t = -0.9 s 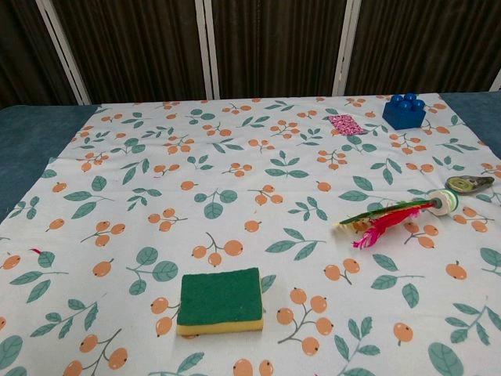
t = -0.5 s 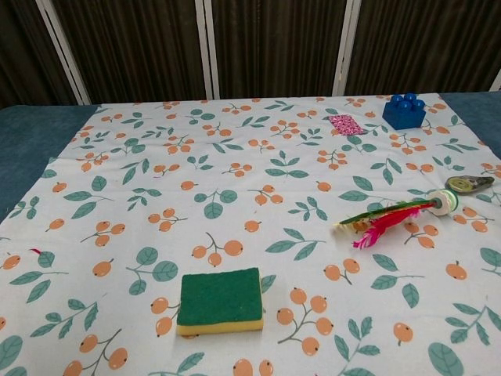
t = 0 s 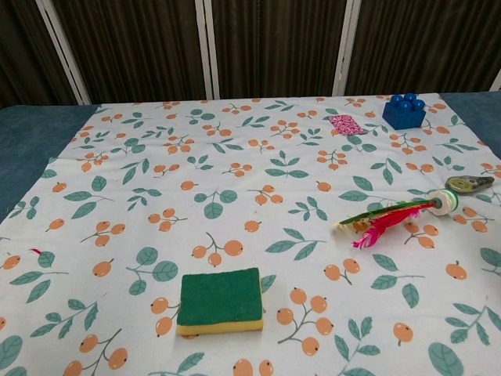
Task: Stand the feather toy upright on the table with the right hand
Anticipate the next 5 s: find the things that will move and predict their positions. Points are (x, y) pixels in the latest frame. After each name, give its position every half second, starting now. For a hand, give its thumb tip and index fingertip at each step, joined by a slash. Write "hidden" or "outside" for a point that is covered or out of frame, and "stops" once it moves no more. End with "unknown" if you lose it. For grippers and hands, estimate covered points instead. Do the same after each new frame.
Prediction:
colorful feather shuttlecock toy: (398, 216) (398, 216) (398, 216) (398, 216) (399, 218) (396, 214) (384, 179) (432, 159) (466, 149) (475, 156) (476, 160)
right robot hand: outside (432, 202)/(416, 164) (404, 218)/(393, 187) (391, 228)/(385, 205) (388, 225)/(385, 211) (382, 215)/(382, 206) (382, 168)/(381, 158) (441, 146)/(443, 137) (484, 135)/(488, 127) outside outside

